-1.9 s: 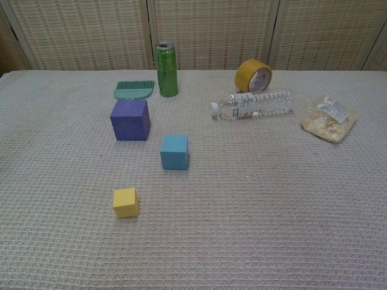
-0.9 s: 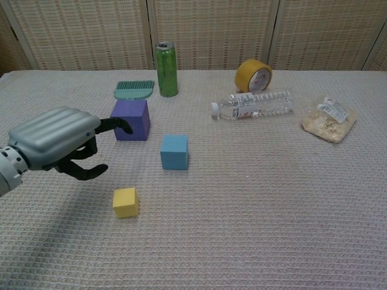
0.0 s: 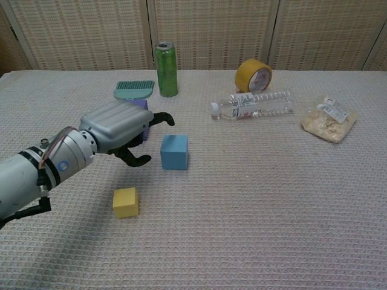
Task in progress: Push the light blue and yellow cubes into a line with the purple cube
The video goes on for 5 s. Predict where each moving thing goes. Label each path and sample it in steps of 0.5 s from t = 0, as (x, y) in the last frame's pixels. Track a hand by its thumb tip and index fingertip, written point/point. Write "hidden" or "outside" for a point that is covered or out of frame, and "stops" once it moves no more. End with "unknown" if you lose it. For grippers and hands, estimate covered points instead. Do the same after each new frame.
light blue cube: (175, 152) (175, 153) (166, 148) (137, 139) (118, 142) (129, 147) (125, 147) (120, 149) stops
robot hand: (151, 158)/(173, 124) (159, 161)/(179, 133) (152, 151)/(165, 131) (123, 139)/(133, 122) (105, 141)/(114, 125) (117, 144)/(126, 129) (112, 142)/(126, 122) (101, 150)/(118, 126) (90, 187)/(118, 156) (86, 186)/(115, 164) (88, 179)/(117, 159)

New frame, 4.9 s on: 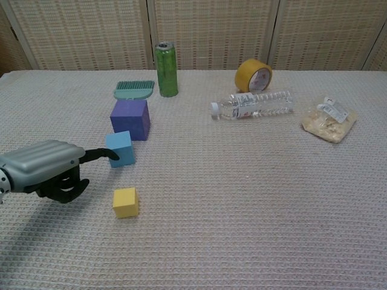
light blue cube: (120, 149) (119, 147) (120, 141) stops
yellow cube: (126, 202) (126, 202) (126, 202) (126, 202) (126, 202) (126, 202) (126, 202) (126, 202) (126, 202) (126, 202) (115, 179)
robot hand: (88, 180)/(118, 159) (88, 176)/(115, 158) (90, 172)/(115, 155) (92, 168)/(117, 152) (92, 168)/(117, 150) (85, 186)/(113, 155) (98, 209)/(123, 168) (111, 211)/(131, 171) (120, 214)/(137, 178) (124, 213)/(133, 189) (112, 190)/(121, 166)

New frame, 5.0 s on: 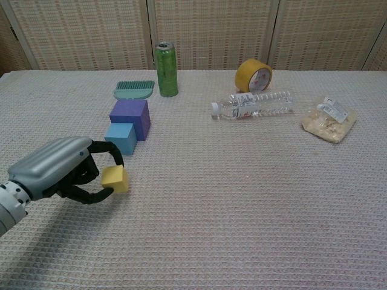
yellow cube: (115, 179) (120, 167) (120, 162) (118, 162) (117, 161) (117, 161) (117, 161) (117, 161) (117, 161) (117, 159) (118, 156)
robot hand: (112, 190)/(121, 166) (118, 175)/(127, 155) (118, 170)/(127, 150) (116, 169)/(124, 150) (114, 169)/(123, 149) (112, 169)/(123, 147) (109, 185)/(125, 162) (107, 194)/(130, 174) (97, 187)/(120, 167) (94, 187)/(116, 170) (94, 183)/(115, 167)

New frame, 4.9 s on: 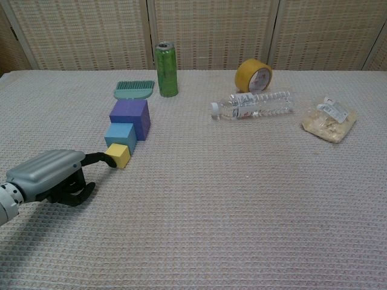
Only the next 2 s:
robot hand: (94, 183)/(115, 167) (96, 182)/(116, 167) (99, 179)/(117, 166) (98, 181)/(117, 170) (63, 174)/(87, 154)

